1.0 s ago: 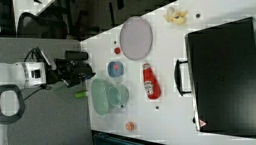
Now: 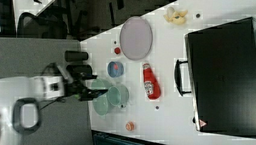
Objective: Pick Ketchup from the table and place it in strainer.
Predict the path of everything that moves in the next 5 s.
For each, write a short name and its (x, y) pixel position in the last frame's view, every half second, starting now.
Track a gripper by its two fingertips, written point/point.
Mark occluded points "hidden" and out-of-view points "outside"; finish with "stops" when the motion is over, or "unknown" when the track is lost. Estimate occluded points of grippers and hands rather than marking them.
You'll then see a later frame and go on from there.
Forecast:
red ketchup bottle: (151, 83) (151, 83) (151, 83) (151, 83) (148, 84) (143, 86) (138, 88) (125, 92) (111, 96) (96, 101) (96, 102)
black robot gripper: (108, 91)/(97, 77) (128, 91)/(122, 86) (142, 89)/(138, 88) (151, 86)/(147, 86) (151, 86)/(147, 86) (146, 87)/(142, 86) (140, 88)/(136, 87) (127, 93)/(124, 91) (112, 98)/(110, 96) (97, 103)/(96, 102) (94, 103)/(95, 102)

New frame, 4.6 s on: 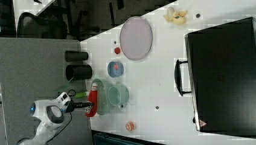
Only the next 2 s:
red ketchup bottle: (92, 102) (98, 102) (103, 102) stops
black robot gripper: (92, 105)/(92, 103) (94, 103)/(96, 101) (96, 101)/(98, 99) (88, 96)/(84, 88) (81, 93)/(72, 79)

